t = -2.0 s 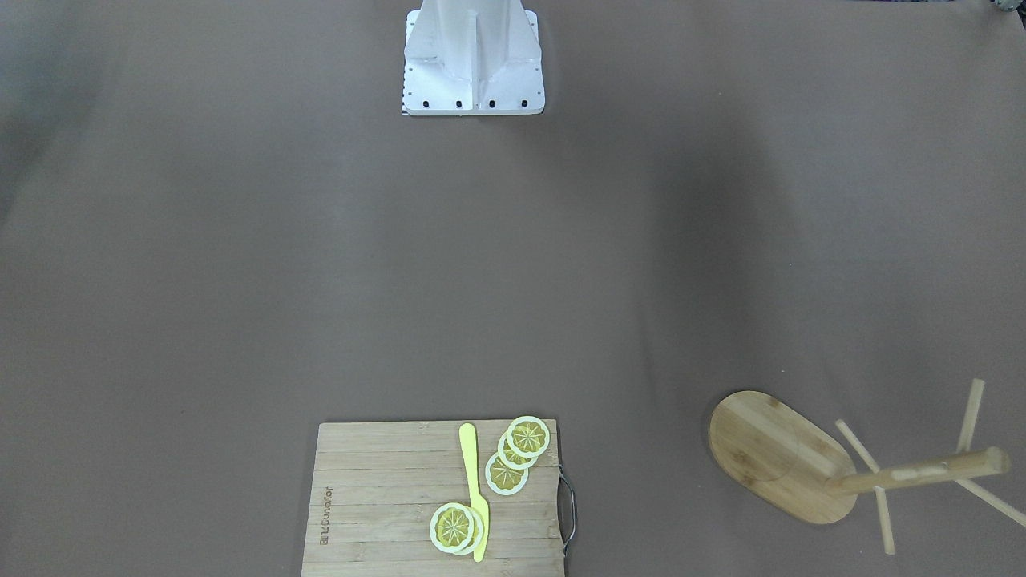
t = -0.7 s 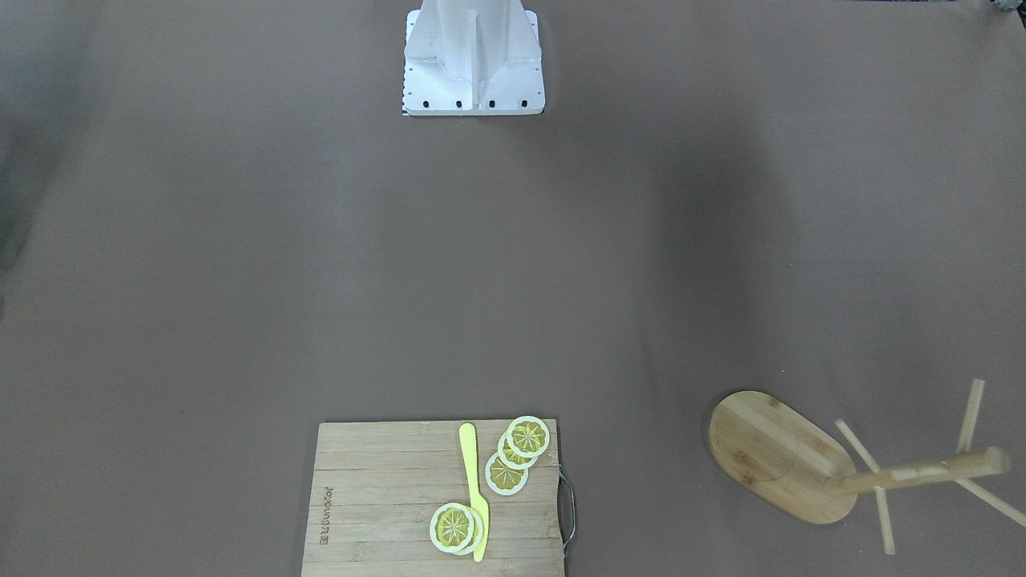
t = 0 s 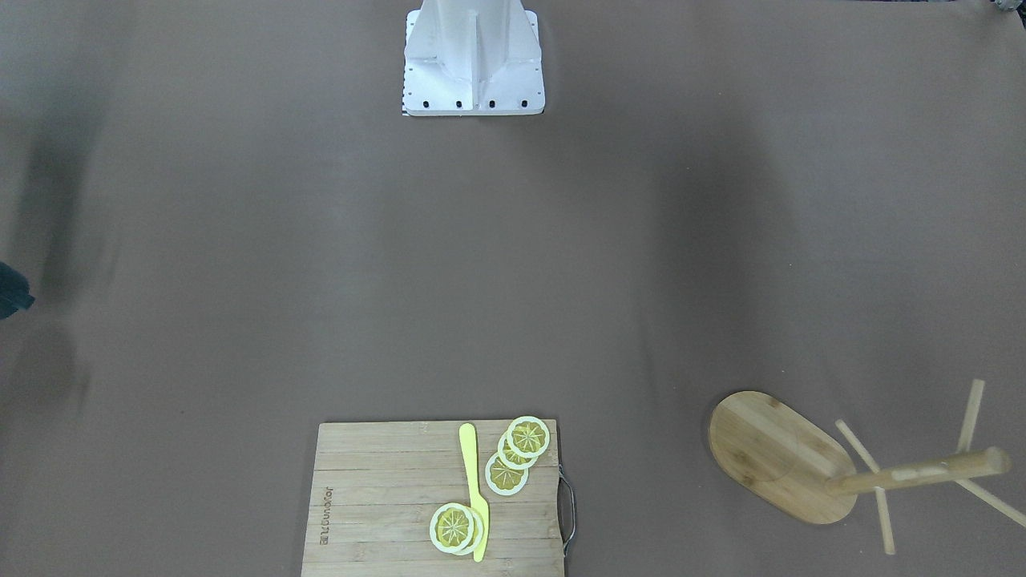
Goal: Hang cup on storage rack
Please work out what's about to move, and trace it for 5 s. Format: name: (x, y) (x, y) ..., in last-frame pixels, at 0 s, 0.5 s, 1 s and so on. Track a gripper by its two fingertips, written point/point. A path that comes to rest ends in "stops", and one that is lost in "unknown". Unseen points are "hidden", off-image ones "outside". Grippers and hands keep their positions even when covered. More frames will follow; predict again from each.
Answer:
blue mug with yellow interior: (5, 290) (124, 287) (243, 284) (357, 271) (445, 237) (477, 235) (491, 237) stops
robot's left gripper: outside outside outside outside outside outside outside outside outside (1007, 251)/(943, 223) (850, 276)/(796, 232)
robot's right gripper: outside (6, 283)/(3, 283) (165, 291)/(162, 292) (317, 262)/(315, 263) (418, 227)/(416, 228) (455, 224)/(453, 225) (470, 228)/(468, 229) (487, 222)/(449, 238) (459, 242)/(397, 260) (291, 303)/(217, 315) (77, 343)/outside

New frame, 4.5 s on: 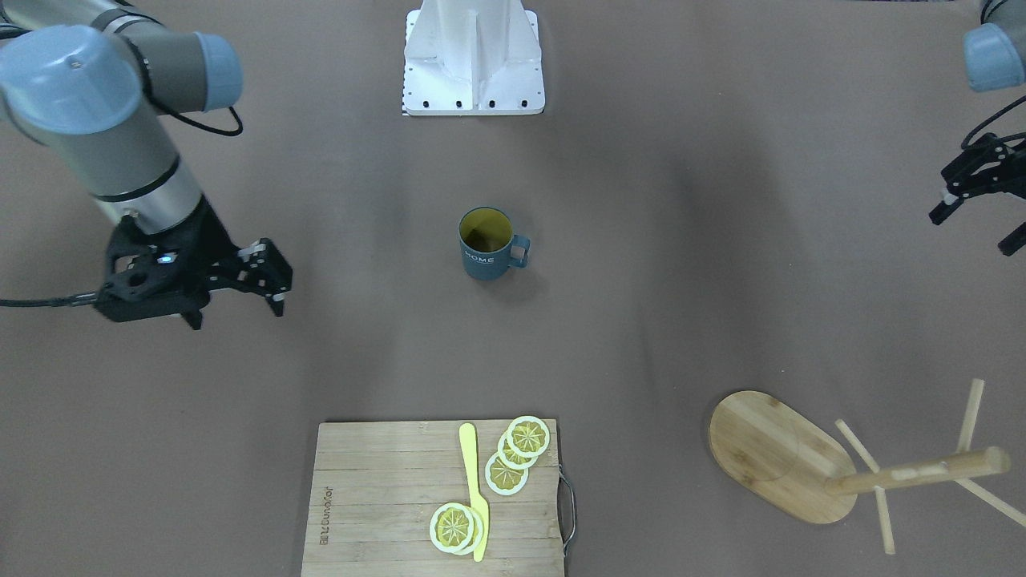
robot's left gripper: (1005, 251)/(941, 223) (848, 277)/(794, 232) (738, 309)/(693, 259) (685, 327)/(637, 286) (625, 298)/(576, 262) (597, 251)/(552, 221) (569, 241)/(526, 216) (560, 250)/(527, 231) (549, 253)/(521, 238) (546, 260)/(522, 247) (536, 266)/(513, 254)
robot's right gripper: (289, 304)/(214, 316) (74, 343)/outside outside outside outside stops

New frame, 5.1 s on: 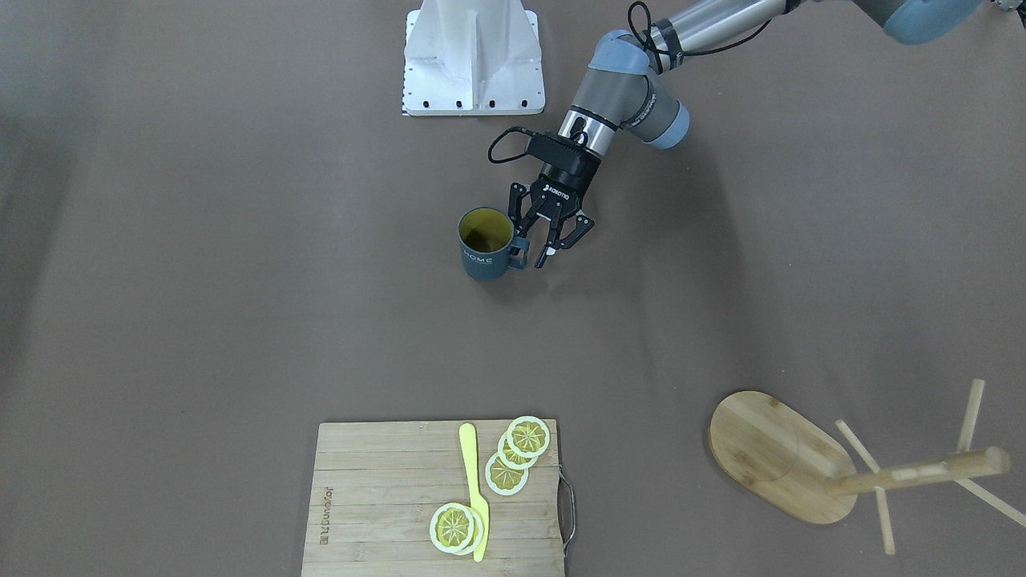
blue mug with yellow interior: (489, 244) (491, 243) (493, 243) (496, 246) (498, 250) (555, 287) (647, 350) (746, 418) (845, 485) (876, 494) (890, 488)
robot's left gripper: (535, 266)/(513, 254) (529, 265)/(516, 258) (525, 266)/(522, 264) (533, 278)/(530, 277) (527, 272)/(525, 271) (551, 293)/(552, 293) (641, 360)/(644, 361) (743, 441)/(748, 442) (797, 477)/(802, 479) (804, 471)/(809, 473) (823, 468)/(828, 470)

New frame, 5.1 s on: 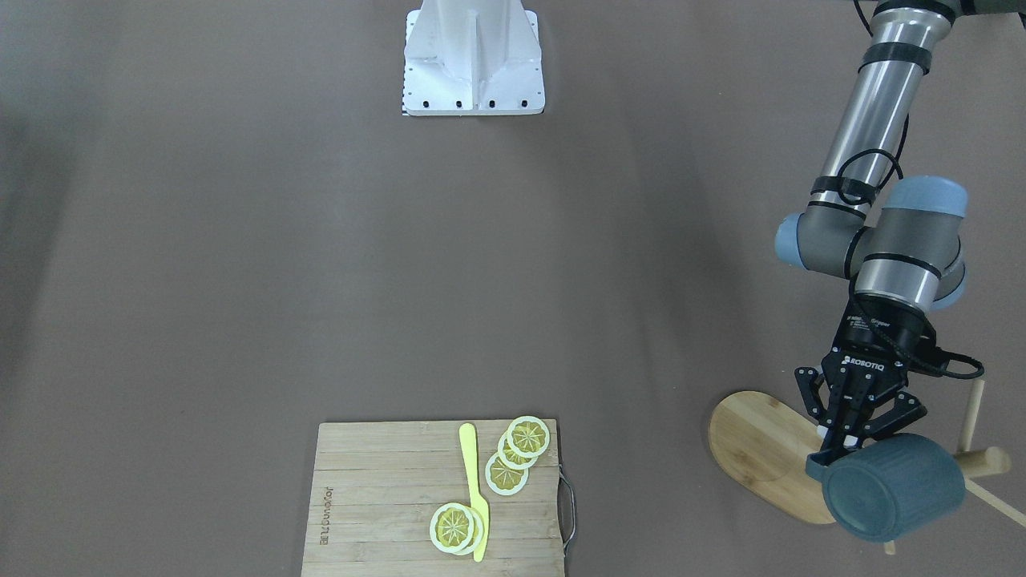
robot's left gripper: (824, 466)/(829, 468) (830, 456)/(835, 458) (827, 455)/(839, 460) (798, 434)/(860, 457) (795, 399)/(867, 419) (796, 346)/(868, 355) (750, 284)/(770, 254) (785, 302)/(751, 255) (879, 330)/(815, 294) outside/(950, 322) outside

